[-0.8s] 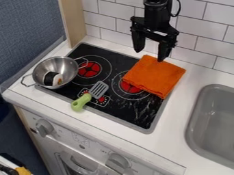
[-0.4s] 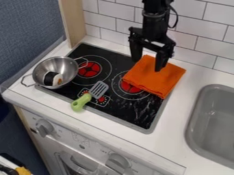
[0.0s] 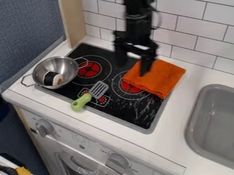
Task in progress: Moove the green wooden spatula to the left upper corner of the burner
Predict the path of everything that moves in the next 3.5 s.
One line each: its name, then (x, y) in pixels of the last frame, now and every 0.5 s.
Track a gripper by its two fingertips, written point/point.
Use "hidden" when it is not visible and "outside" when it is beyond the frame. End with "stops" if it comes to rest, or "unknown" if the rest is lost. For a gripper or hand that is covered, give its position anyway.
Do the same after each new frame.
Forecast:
green-handled spatula: (90, 95) (90, 95) (90, 95) (91, 88) (94, 52) (95, 39) (93, 42) (92, 44)
black robot gripper: (120, 66)/(142, 76) (103, 79)/(121, 87) (86, 92)/(100, 99) (74, 95)/(84, 101) (79, 58)/(90, 63) (81, 44)/(93, 49) (80, 46)/(95, 52) (79, 47)/(97, 54)

